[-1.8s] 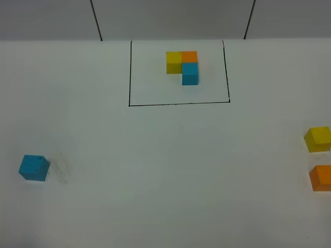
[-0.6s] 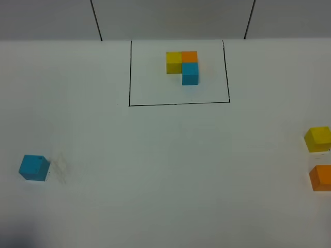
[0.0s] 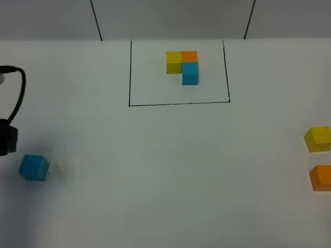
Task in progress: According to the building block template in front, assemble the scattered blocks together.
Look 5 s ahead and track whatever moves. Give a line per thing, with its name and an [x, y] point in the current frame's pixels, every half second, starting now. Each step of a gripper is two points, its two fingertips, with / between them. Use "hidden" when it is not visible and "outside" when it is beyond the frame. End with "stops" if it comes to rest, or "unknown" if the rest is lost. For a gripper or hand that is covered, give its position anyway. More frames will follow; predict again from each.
blue cube: [34, 168] [34, 168] [34, 168] [34, 168] hidden hidden [191, 168] [196, 168] stops
left gripper: [4, 153]/[0, 153] [31, 156]/[5, 156] [40, 164]/[11, 164] [50, 163]/[24, 165] [87, 137]/[72, 144] [147, 150]/[138, 164] [194, 160]/[190, 179] [198, 159]/[196, 178] [198, 158]/[198, 178] outside outside

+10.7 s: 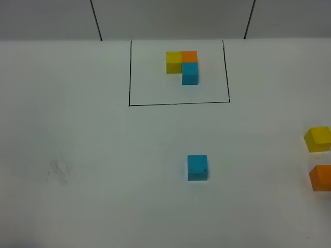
orange cube: [322, 178] [322, 178] [322, 178] [322, 178] [322, 178] [321, 178] [303, 145] [231, 135] [196, 130] [195, 132] [196, 140]
right gripper: outside outside [321, 171]/[330, 171] [308, 177]/[330, 177] [307, 179]/[330, 179] [311, 181]/[330, 181] [294, 148]/[319, 148] [219, 138]/[244, 135] [183, 133]/[208, 133] [183, 136]/[208, 134] [183, 144]/[209, 141]

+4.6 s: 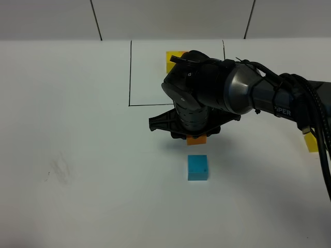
orange cube: [196, 132] [196, 141] [196, 149] stops
right gripper: [184, 136]/[209, 134] [183, 145]/[209, 143] [183, 153]/[208, 151] [182, 156]/[209, 154] [180, 155]/[211, 153] [211, 115]/[245, 107] [252, 69]/[290, 58] outside outside [315, 129]/[330, 125] [302, 134]/[330, 130]

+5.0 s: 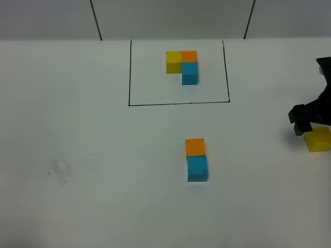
yellow cube: [319, 139] [317, 138] [287, 120] [255, 103] [163, 118] [156, 147] [162, 146] [167, 145] [173, 148] [177, 152] [179, 151]
right gripper: [302, 133]/[330, 129] [296, 142]/[330, 139] [274, 126]/[297, 117] [248, 110]/[262, 98] [163, 127]/[164, 109] [153, 156]/[155, 138] [158, 155]/[160, 137] [164, 154]/[165, 136] [170, 157]/[171, 139] [175, 160]/[176, 142] [178, 159]/[178, 142]

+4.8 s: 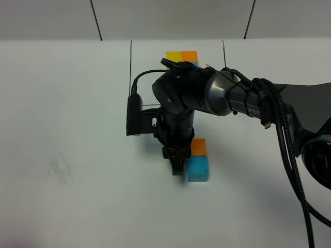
right gripper: [177, 159]/[177, 142] [179, 159]/[179, 142] [179, 159]/[180, 142] [182, 170]/[182, 136] [187, 121]/[194, 93] outside outside outside outside outside outside

